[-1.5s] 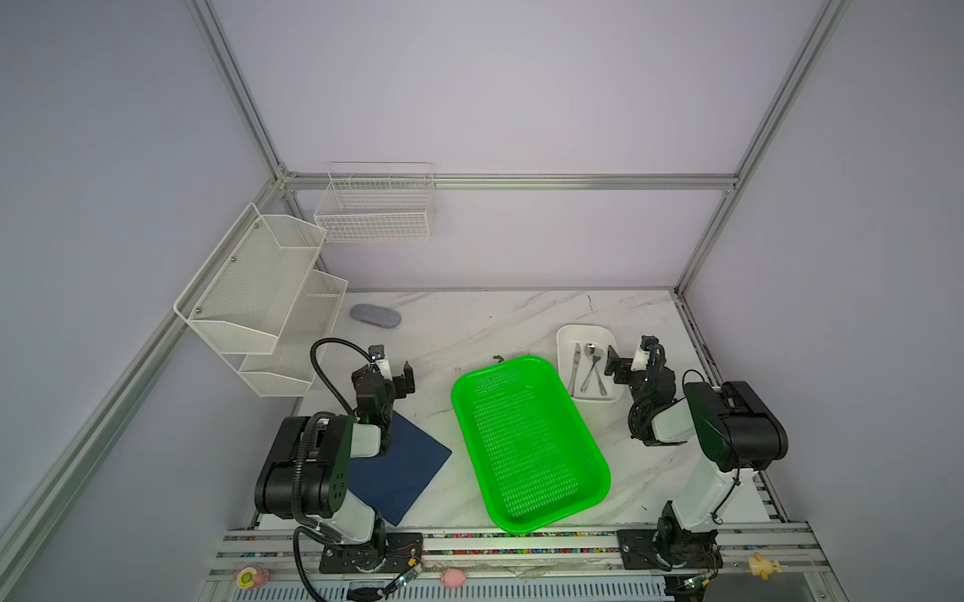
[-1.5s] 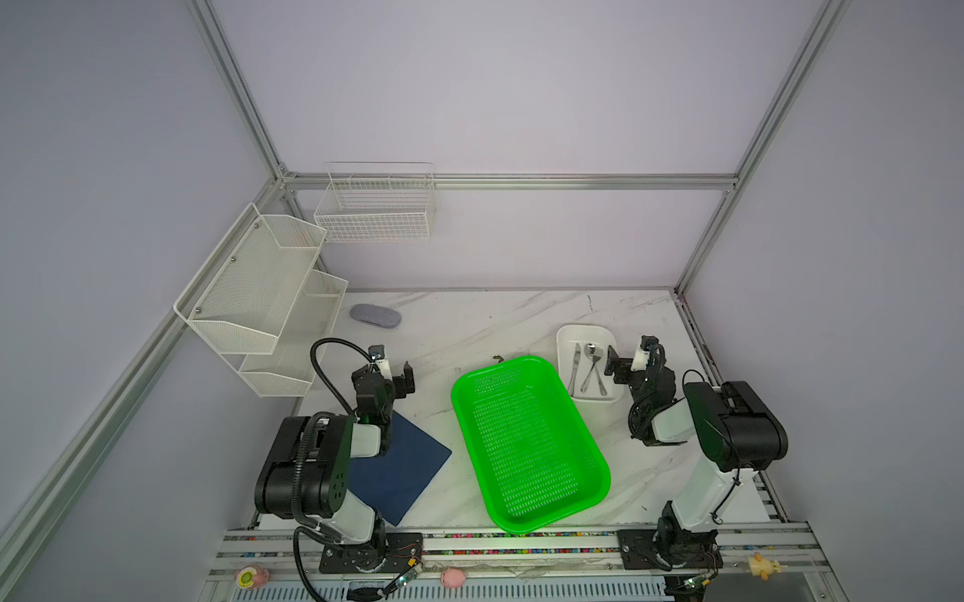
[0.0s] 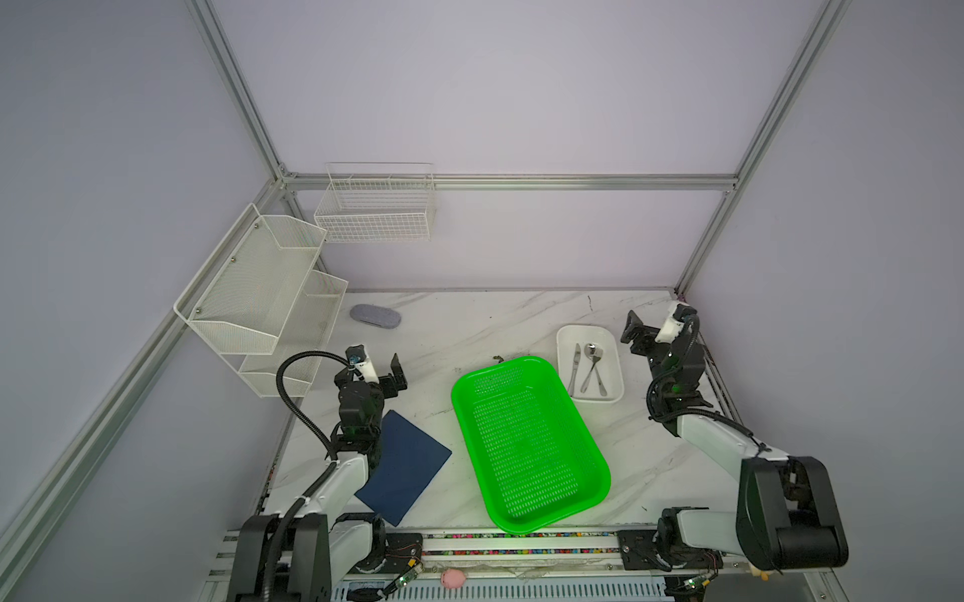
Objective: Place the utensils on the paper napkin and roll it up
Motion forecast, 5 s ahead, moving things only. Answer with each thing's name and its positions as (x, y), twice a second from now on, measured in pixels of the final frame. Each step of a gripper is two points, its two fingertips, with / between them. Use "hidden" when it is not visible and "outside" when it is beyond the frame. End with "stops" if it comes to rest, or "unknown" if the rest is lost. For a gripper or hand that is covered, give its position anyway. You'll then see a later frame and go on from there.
green plastic basket: (529, 442) (529, 442) (529, 442) (522, 439) (501, 423) (483, 386) (474, 349) (471, 335) stops
dark blue paper napkin: (395, 467) (395, 467) (395, 467) (395, 467) (395, 467) (395, 467) (395, 467) (395, 467) (397, 465) (412, 459) (454, 452)
robot's left gripper: (355, 362)/(395, 355) (395, 384)/(424, 374) (412, 413)/(438, 403) (415, 420)/(441, 408) (420, 423)/(445, 411) (414, 424)/(441, 411) (404, 433)/(435, 417) (407, 449)/(439, 430) (415, 461)/(448, 444) (432, 461)/(466, 448) (482, 448)/(514, 440)
robot's right gripper: (632, 311)/(668, 319) (601, 360)/(620, 370) (590, 421)/(607, 432) (560, 434)/(576, 441) (535, 401)/(545, 404) (520, 363)/(527, 363) (509, 322)/(515, 322) (504, 313)/(518, 310) (537, 314)/(558, 314) (567, 357)/(591, 364) (561, 382)/(583, 390)

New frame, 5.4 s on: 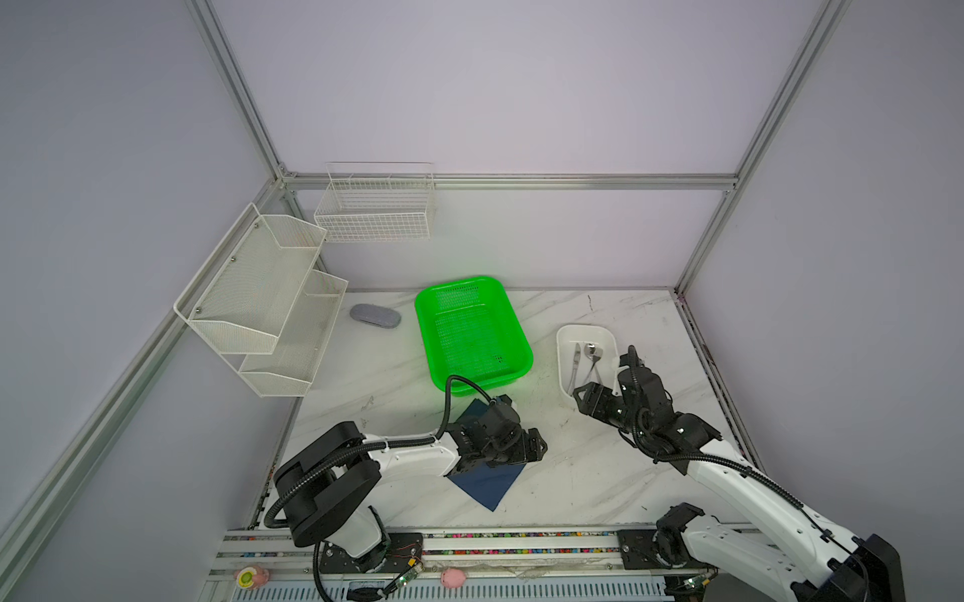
green plastic basket: (471, 336) (471, 336) (471, 336) (471, 336) (471, 336) (471, 336) (471, 336) (468, 335) (450, 338) (438, 341) (438, 342)
dark blue paper napkin: (487, 455) (487, 455) (487, 455) (510, 448) (529, 450) stops
robot's left gripper: (513, 452)/(545, 446) (448, 428)/(482, 418) (428, 434)/(465, 425) (461, 447)/(493, 448) (489, 443)/(512, 443) (489, 410)/(512, 407) (473, 402)/(500, 397) (454, 394)/(483, 388) (446, 397)/(476, 391) (462, 405)/(487, 403) (482, 432)/(506, 435)
robot's right gripper: (575, 391)/(597, 401) (533, 413)/(545, 416) (505, 446)/(514, 447) (535, 437)/(545, 440) (556, 442)/(567, 445) (545, 424)/(558, 427) (539, 391)/(556, 395) (511, 349)/(529, 354) (467, 372)/(486, 373) (516, 377)/(536, 377) (542, 438)/(557, 440)

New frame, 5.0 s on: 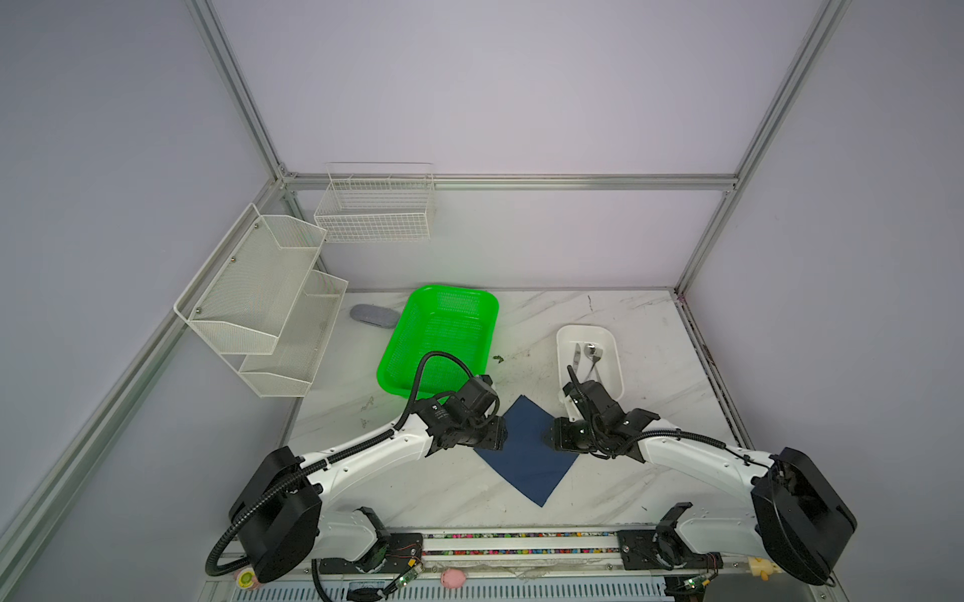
dark blue paper napkin: (530, 450) (529, 445) (533, 432) (533, 432) (538, 428) stops
robot's left gripper: (482, 432)/(506, 435) (483, 435)/(506, 437) (493, 433)/(515, 435) (496, 436)/(516, 438) (501, 426)/(521, 430) (500, 418)/(523, 423) (502, 388)/(529, 393) (497, 392)/(524, 396) (496, 393)/(523, 397) stops
robot's right gripper: (542, 438)/(557, 440) (541, 436)/(553, 439) (537, 415)/(554, 421) (543, 386)/(559, 390) (571, 378)/(586, 383) (601, 355)/(612, 359) (602, 358)/(610, 361) (603, 355)/(609, 357) (599, 356)/(603, 358) (601, 359)/(603, 359) (586, 363)/(592, 362)

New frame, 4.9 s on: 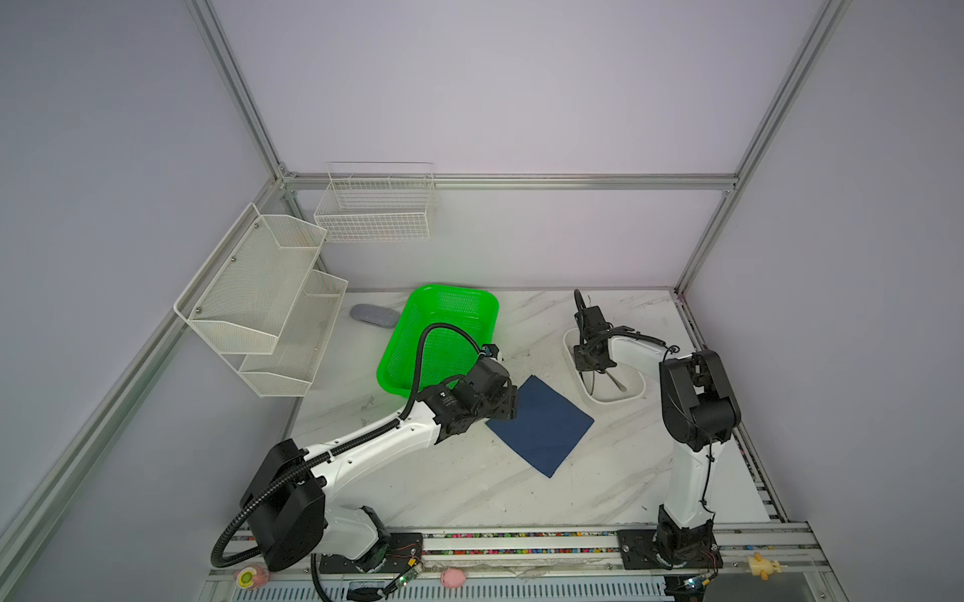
metal fork: (593, 372) (585, 373) (586, 374) (588, 374) (588, 374) (589, 373) (595, 367) (575, 381) (538, 416) (528, 421) (527, 423)
robot's left gripper: (489, 395)/(517, 397) (488, 395)/(515, 397) (487, 396)/(514, 398) (486, 397)/(514, 399) (486, 398)/(514, 400) (488, 400)/(516, 403) (483, 399)/(512, 402) (475, 395)/(505, 398) (452, 396)/(486, 398) (447, 398)/(481, 399) (440, 397)/(476, 397)
robot's right gripper: (589, 361)/(594, 361) (575, 361)/(584, 361) (582, 362)/(590, 363) (581, 369)/(586, 369) (582, 372)/(588, 372) (584, 371)/(587, 371) (592, 357)/(595, 357) (568, 368)/(571, 368) (527, 418)/(529, 418) stops

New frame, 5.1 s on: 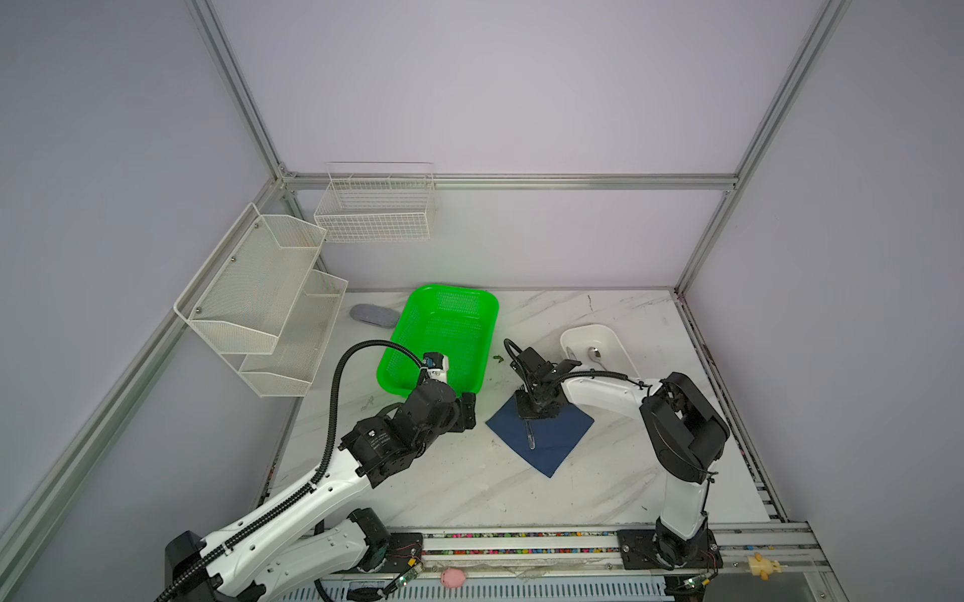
robot's left gripper: (439, 396)/(474, 397) (435, 395)/(471, 394) (434, 396)/(470, 395) (458, 407)/(493, 411) (505, 403)/(542, 407) (525, 406)/(561, 411) (531, 405)/(567, 411) (531, 404)/(567, 411) (534, 401)/(570, 409) (536, 400)/(571, 408) (530, 387)/(566, 396)
robot's right gripper: (522, 413)/(529, 413) (523, 398)/(531, 398) (522, 408)/(532, 407) (595, 348)/(605, 350) (597, 357)/(607, 358) (599, 365)/(609, 366) (599, 366)/(608, 367) (599, 366)/(605, 367) (600, 369)/(605, 370) (602, 369)/(605, 369) (608, 364)/(610, 364)

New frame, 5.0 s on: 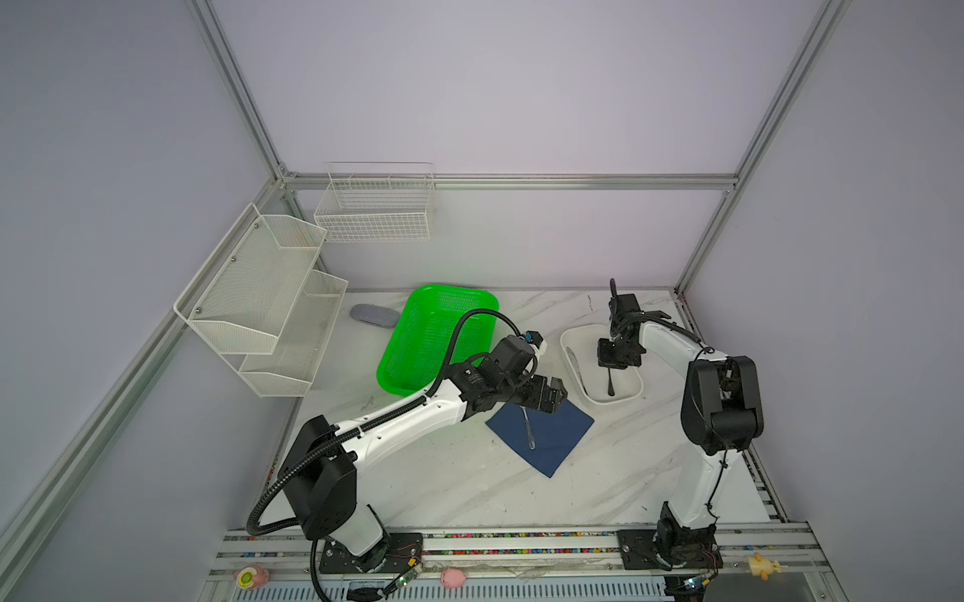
metal spoon: (608, 369) (608, 358) (573, 386) (544, 412) (539, 417) stops
robot's left gripper: (530, 387)/(566, 396) (520, 391)/(558, 397) (495, 396)/(533, 397) (488, 405)/(525, 404) (485, 406)/(522, 405) (483, 405)/(521, 404) (482, 406)/(520, 404) (479, 403)/(517, 401) (480, 397)/(517, 395) (501, 408)/(538, 409) (519, 404)/(556, 406)
robot's right gripper: (608, 364)/(610, 364) (604, 353)/(607, 353) (568, 373)/(570, 373) (540, 405)/(542, 405) (535, 409)/(537, 409) (533, 413)/(535, 413) (533, 411)/(535, 412) (532, 411)/(536, 412) (537, 390)/(546, 392) (591, 360)/(606, 364) (574, 373)/(586, 375)

